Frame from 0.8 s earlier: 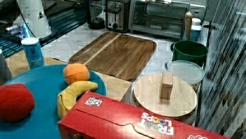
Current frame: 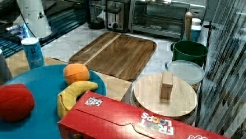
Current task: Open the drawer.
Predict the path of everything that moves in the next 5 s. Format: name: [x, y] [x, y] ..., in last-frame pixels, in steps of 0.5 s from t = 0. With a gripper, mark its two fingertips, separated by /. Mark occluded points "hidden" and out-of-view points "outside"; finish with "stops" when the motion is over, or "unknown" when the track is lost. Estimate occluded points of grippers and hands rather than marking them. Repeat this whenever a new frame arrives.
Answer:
wooden drawer: [69, 88] [69, 88] [69, 88] [69, 88] [69, 88] [69, 88] [69, 88] [69, 88] [69, 88] [71, 86] [81, 76]
robot gripper: outside outside outside [80, 34]/[100, 28] [89, 39]/[106, 33] [95, 47]/[110, 41] [82, 65]/[98, 59] [76, 72]/[93, 66] [74, 72]/[92, 67] [76, 70]/[94, 66] [92, 61]/[106, 57]

